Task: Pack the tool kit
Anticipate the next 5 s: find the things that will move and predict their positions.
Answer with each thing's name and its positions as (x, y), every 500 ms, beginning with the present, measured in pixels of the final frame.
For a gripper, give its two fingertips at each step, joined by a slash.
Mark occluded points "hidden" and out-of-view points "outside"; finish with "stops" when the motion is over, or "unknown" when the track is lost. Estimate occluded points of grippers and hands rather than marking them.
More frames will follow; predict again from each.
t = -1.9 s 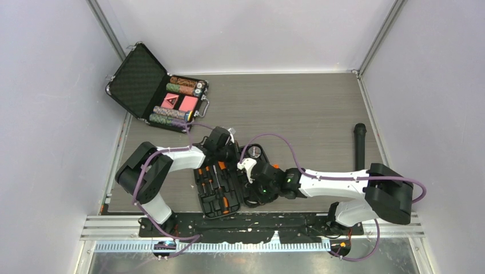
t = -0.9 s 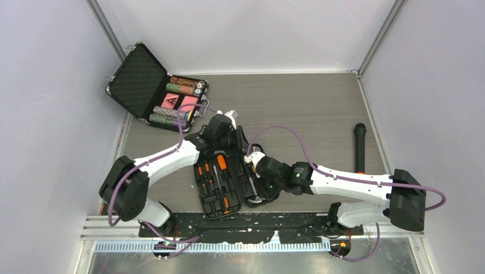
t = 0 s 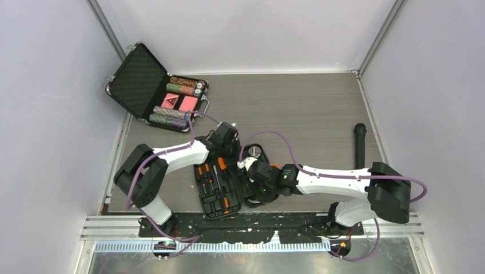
robot's left gripper: (245, 164)/(246, 164) (246, 165)/(246, 165) (245, 162)/(248, 161) (206, 132)/(223, 127) (187, 184)/(206, 178) (200, 190)/(215, 183) (203, 185)/(214, 179) (218, 161)/(228, 157) (241, 152)/(252, 149) (195, 175)/(210, 169) (199, 188)/(210, 182)
robot's right gripper: (257, 199)/(259, 197) (255, 200)/(256, 200) (254, 200)/(255, 198) (270, 162)/(280, 158) (265, 162)/(273, 160) (262, 161)/(268, 161) (263, 160)/(268, 159) (262, 159)/(267, 159) (260, 156)/(266, 156) (262, 160)/(268, 160) (261, 160)/(267, 160)

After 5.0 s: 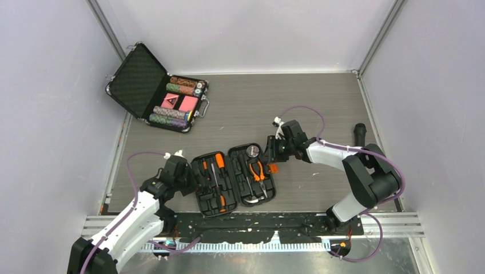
black tool case with orange latch: (233, 180) (241, 167) (248, 161) (248, 161) (249, 162) (249, 162) (249, 162) (249, 162) (249, 162) (247, 162) (242, 163)
small claw hammer: (247, 180) (253, 169) (247, 168) hidden hidden hidden hidden hidden hidden hidden hidden
robot's left gripper: (199, 188)/(210, 182) (206, 165)/(212, 163) (242, 142)/(249, 140) (254, 135)/(263, 132) (253, 143)/(261, 142) (254, 165)/(257, 165) (254, 165)/(257, 165) (254, 165)/(256, 165) (253, 165)/(255, 165) (240, 164)/(242, 165) (236, 165)/(239, 165)
robot's right gripper: (261, 160)/(267, 160) (266, 151)/(270, 151) (263, 151)/(267, 152) (267, 149)/(274, 151) (282, 147)/(291, 150) (275, 159)/(280, 162) (273, 159)/(275, 160) (268, 156)/(268, 156) (265, 157)/(266, 158) (272, 158)/(278, 159) (267, 164)/(274, 163)

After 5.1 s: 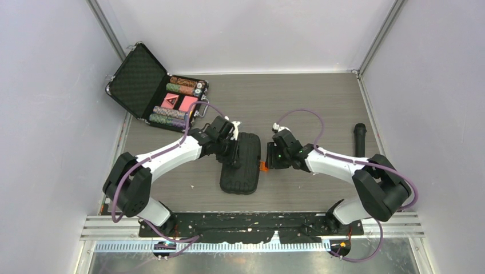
black tool case with orange latch: (241, 163) (241, 163) (241, 163) (241, 163) (241, 163) (239, 163) (237, 162) (235, 162) stops
robot's left gripper: (236, 165)/(239, 165) (237, 165)/(239, 165) (238, 165)/(240, 165) (238, 165)/(241, 166) (238, 165)/(241, 166) (238, 166)/(241, 166) (237, 165)/(240, 165) (228, 162)/(231, 162) stops
robot's right gripper: (266, 165)/(273, 164) (264, 165)/(269, 165) (270, 164)/(271, 164) (266, 158)/(266, 158) (273, 159)/(277, 159) (267, 165)/(274, 167) (263, 162)/(273, 161) (262, 173)/(271, 162) (252, 176)/(258, 163) (251, 171)/(255, 164) (253, 171)/(256, 163)

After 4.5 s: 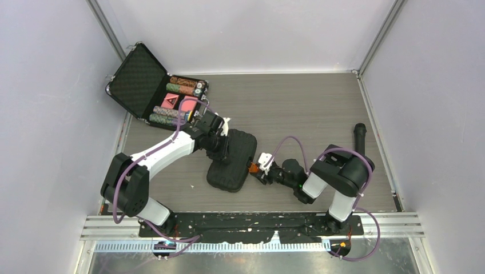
robot's left gripper: (226, 161)/(229, 161) (226, 161)/(228, 161) (225, 161)/(228, 161) (225, 161)/(228, 161) (225, 161)/(228, 161) (225, 160)/(227, 161) (223, 160)/(226, 161) (223, 160)/(225, 161) (223, 159)/(226, 160) (221, 159)/(238, 167) (232, 154)/(251, 168)
robot's right gripper: (251, 171)/(255, 164) (253, 171)/(256, 163) (250, 168)/(253, 161) (239, 155)/(241, 151) (254, 167)/(258, 163) (250, 168)/(252, 165) (249, 170)/(251, 167) (244, 165)/(248, 163) (241, 163)/(246, 163) stops

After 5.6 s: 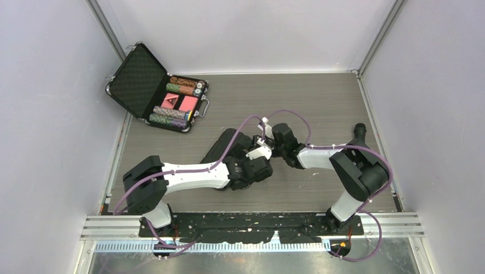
robot's left gripper: (229, 157)/(246, 171) (229, 156)/(242, 166) (234, 154)/(243, 159) (226, 153)/(236, 158) (219, 153)/(231, 159) (219, 158)/(231, 164) (219, 157)/(231, 163) (218, 156)/(232, 163) (219, 158)/(233, 164) (222, 159)/(234, 165) (223, 159)/(234, 163)
robot's right gripper: (240, 161)/(244, 162) (239, 158)/(243, 159) (250, 142)/(257, 143) (253, 160)/(259, 158) (243, 166)/(247, 161) (239, 168)/(241, 164) (240, 167)/(242, 166) (238, 165)/(242, 165) (234, 161)/(239, 162) (235, 161)/(238, 162) (244, 168)/(247, 169)

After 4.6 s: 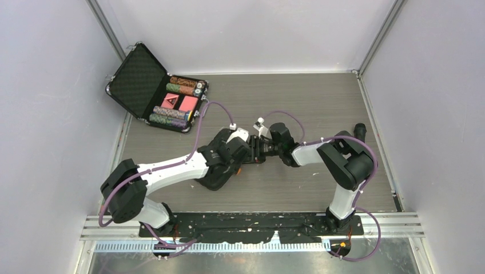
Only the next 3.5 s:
black tool case with orange latch: (221, 160) (220, 159) (219, 159) (220, 158) (222, 157) (231, 158) (241, 159) (241, 159)
robot's left gripper: (223, 159)/(234, 164) (223, 158)/(235, 164) (213, 148)/(234, 154) (200, 154)/(219, 155) (203, 156)/(218, 155) (215, 154)/(230, 153) (202, 141)/(223, 140) (135, 149)/(160, 141)
robot's right gripper: (236, 161)/(240, 162) (243, 168)/(246, 169) (239, 168)/(241, 168) (239, 171)/(239, 171) (236, 170)/(236, 170) (259, 157)/(261, 158) (306, 129)/(328, 131) (355, 139)/(382, 146)

